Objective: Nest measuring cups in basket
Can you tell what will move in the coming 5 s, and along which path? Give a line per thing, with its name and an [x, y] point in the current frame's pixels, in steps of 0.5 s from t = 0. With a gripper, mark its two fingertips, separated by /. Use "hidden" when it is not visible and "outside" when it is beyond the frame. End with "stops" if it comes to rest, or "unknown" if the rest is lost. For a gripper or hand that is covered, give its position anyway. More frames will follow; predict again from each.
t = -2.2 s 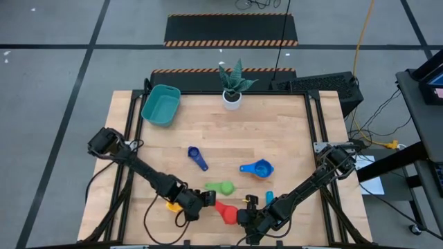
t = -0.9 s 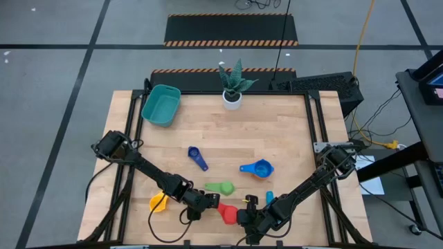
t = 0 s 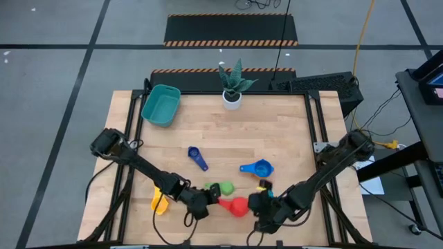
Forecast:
red measuring cup: [235, 206] [246, 181] [256, 174] [264, 167] stops
robot's left gripper: [218, 202]/[218, 202] [228, 183]/[228, 183] [246, 180]/[246, 180] [247, 172]/[247, 172] [248, 172]/[248, 172] [247, 175]/[247, 176] [247, 170]/[247, 172] [248, 166]/[248, 171] [251, 184]/[248, 197] [253, 194]/[252, 201] [253, 179]/[254, 185]
robot's right gripper: [248, 208]/[249, 204] [259, 187]/[260, 183] [265, 184]/[266, 179] [264, 185]/[265, 180] [263, 188]/[264, 183] [263, 188]/[264, 183] [263, 189]/[264, 185] [263, 189]/[264, 185] [263, 189]/[264, 185] [262, 190]/[263, 186] [263, 193]/[263, 188]

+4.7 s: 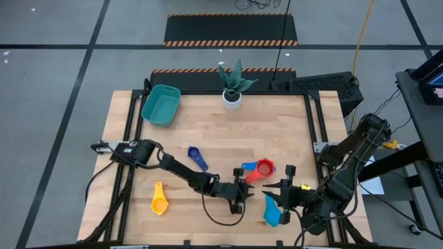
robot's left gripper: [255, 188]/[254, 193] [252, 175]/[253, 180] [251, 168]/[251, 173] [250, 169]/[251, 174] [251, 163]/[251, 168] [253, 159]/[254, 164] [246, 155]/[247, 161] [244, 162]/[244, 167] [248, 177]/[247, 182] [245, 167]/[245, 172] [249, 163]/[249, 168]
robot's right gripper: [262, 190]/[263, 186] [263, 193]/[263, 188] [258, 180]/[259, 176] [266, 159]/[268, 157] [274, 155]/[274, 155] [268, 160]/[268, 160] [268, 160]/[268, 160] [266, 161]/[266, 161] [265, 160]/[265, 160] stops

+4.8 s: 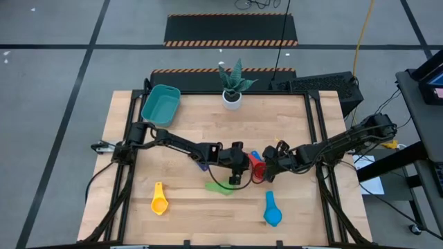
red measuring cup: [258, 167] [258, 168] [258, 169] [259, 169] [259, 169] [259, 169] [257, 168] [254, 163] [251, 160] stops
robot's left gripper: [249, 163]/[249, 168] [250, 163]/[250, 168] [248, 162]/[247, 167] [246, 175]/[246, 180] [246, 173]/[246, 178] [233, 157]/[233, 163] [224, 149]/[224, 154] [225, 149]/[225, 155] [222, 157]/[222, 163] [197, 172]/[196, 178] [194, 173]/[193, 179]
robot's right gripper: [263, 160]/[263, 160] [261, 160]/[261, 160] [261, 160]/[261, 160] [270, 165]/[270, 165] [266, 183]/[266, 183] [260, 187]/[260, 187] [263, 186]/[263, 186] [264, 171]/[264, 171] [267, 169]/[267, 169] [269, 182]/[269, 182] [265, 187]/[268, 182]

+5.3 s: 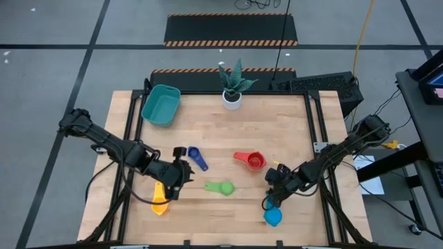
light blue measuring cup: [272, 211] [272, 211] [273, 213] [277, 221] [266, 203] [252, 186] [243, 187] [235, 188] [232, 184] [226, 181] [222, 173]
robot's left gripper: [194, 173]/[193, 179] [195, 173]/[193, 179] [195, 173]/[194, 180] [195, 173]/[194, 180] [202, 174]/[201, 180] [215, 172]/[214, 178] [228, 163]/[228, 179] [236, 168]/[235, 182] [238, 175]/[238, 177] [234, 173]/[234, 173] [220, 164]/[220, 164]
robot's right gripper: [266, 192]/[268, 185] [265, 197]/[267, 189] [267, 199]/[269, 195] [271, 200]/[271, 200] [262, 186]/[262, 186] [255, 172]/[255, 172] [245, 174]/[245, 174] [236, 178]/[236, 178] [236, 177]/[236, 177] [244, 181]/[246, 175] [246, 184]/[249, 174]

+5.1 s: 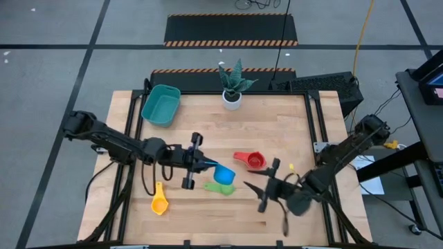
light blue measuring cup: [221, 172] [222, 174] [223, 175] [225, 178] [237, 173] [242, 158] [243, 157] [242, 158] [241, 160] [241, 162] [242, 165]
robot's left gripper: [218, 164]/[218, 164] [219, 166]/[219, 166] [219, 167]/[219, 167] [220, 168]/[219, 172] [208, 154]/[207, 163] [209, 153]/[209, 162] [211, 154]/[211, 164] [225, 153]/[225, 164] [228, 153]/[228, 159] [228, 156]/[228, 157] [229, 158]/[229, 158]
robot's right gripper: [244, 181]/[247, 171] [229, 181]/[232, 172] [230, 177]/[230, 176] [233, 175]/[233, 175] [246, 169]/[246, 169] [253, 157]/[253, 157] [254, 156]/[254, 156] [254, 158]/[254, 158] [252, 159]/[252, 159] [251, 161]/[251, 160] [259, 165]/[262, 161]

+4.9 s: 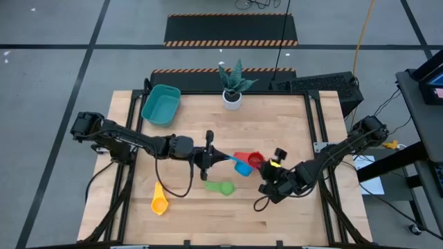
light blue measuring cup: [242, 166] [242, 158] [250, 156] [252, 156] stops
robot's left gripper: [230, 157]/[230, 157] [227, 151]/[227, 151] [241, 150]/[241, 150] [241, 152]/[241, 152] stops
robot's right gripper: [257, 166]/[258, 162] [273, 162]/[275, 159] [279, 161]/[279, 161] [279, 160]/[279, 160] [279, 157]/[279, 157] stops

